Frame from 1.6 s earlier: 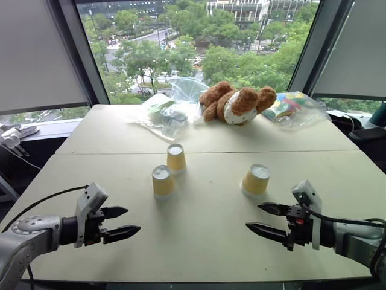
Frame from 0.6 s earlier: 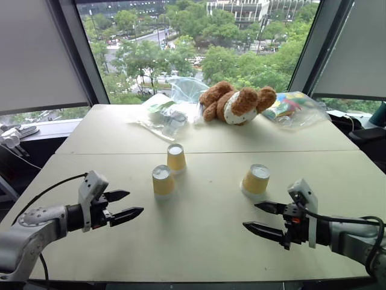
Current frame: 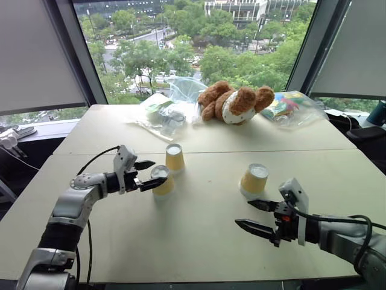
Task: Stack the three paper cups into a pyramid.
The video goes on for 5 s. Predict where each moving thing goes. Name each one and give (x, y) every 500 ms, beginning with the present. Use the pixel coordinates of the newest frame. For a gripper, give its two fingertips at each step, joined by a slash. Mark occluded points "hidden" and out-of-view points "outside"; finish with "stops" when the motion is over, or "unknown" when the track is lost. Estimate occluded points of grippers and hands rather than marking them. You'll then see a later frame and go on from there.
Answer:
yellow paper cup: (162, 182) (180, 182) (198, 181) (207, 187) (210, 193) stops
yellow paper cup: (175, 159) (175, 159) (175, 159) (176, 159) (179, 159) (178, 159) (177, 158) (176, 157) (177, 167) (182, 183) (183, 188)
left gripper: (168, 178)/(156, 163) (187, 177)/(176, 162) (207, 175)/(196, 161) (197, 171)/(188, 157) (169, 156)/(161, 142) (179, 159)/(169, 145) (183, 153)/(172, 143) (182, 150)/(172, 142) (182, 160)/(173, 150) (187, 176)/(179, 165) (189, 181)/(180, 169)
right gripper: (235, 221)/(247, 202) (239, 213)/(253, 196) (243, 206)/(259, 190) (246, 207)/(262, 191) (248, 207)/(264, 192) (246, 207)/(262, 192) (246, 208)/(263, 193) (246, 208)/(263, 193) (246, 207)/(262, 192) (245, 205)/(261, 190) (245, 204)/(262, 188)

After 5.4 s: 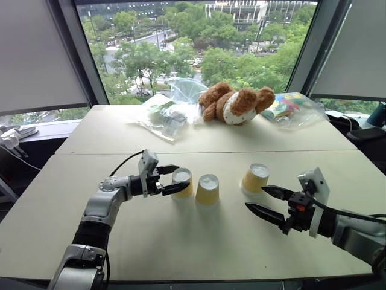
left gripper: (191, 184)/(180, 167) (191, 185)/(178, 168) (189, 178)/(181, 169) (191, 179)/(183, 170) (191, 179)/(185, 170) (186, 187)/(177, 173) (184, 186)/(174, 172) (179, 184)/(169, 170) (191, 184)/(179, 170) (192, 183)/(180, 170) (187, 190)/(178, 171)
right gripper: (245, 203)/(261, 188) (246, 202)/(262, 187) (246, 203)/(262, 187) (245, 202)/(262, 187) (246, 204)/(263, 189) (246, 200)/(264, 185) (246, 196)/(264, 182) (247, 195)/(264, 181) (246, 194)/(264, 181) (247, 196)/(264, 182) (248, 189)/(266, 177)

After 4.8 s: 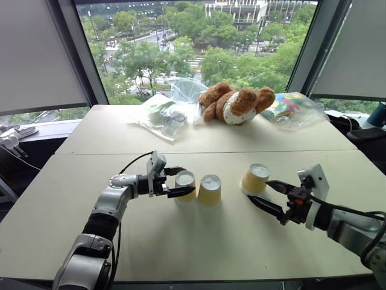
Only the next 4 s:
yellow paper cup: (255, 180) (255, 180) (255, 180) (249, 168) (203, 150) (192, 167) stops
left gripper: (196, 188)/(186, 169) (173, 193)/(165, 174) (164, 194)/(156, 176) (163, 193)/(154, 176) (160, 198)/(151, 179) (158, 201)/(148, 184) (160, 200)/(150, 183) (161, 198)/(150, 182) (162, 197)/(151, 181)
right gripper: (247, 195)/(265, 182) (250, 179)/(269, 169) (247, 171)/(266, 164) (239, 159)/(257, 151) (193, 143)/(210, 131) (180, 163)/(197, 148) (182, 166)/(196, 149) (182, 167)/(197, 148) (183, 169)/(199, 148)

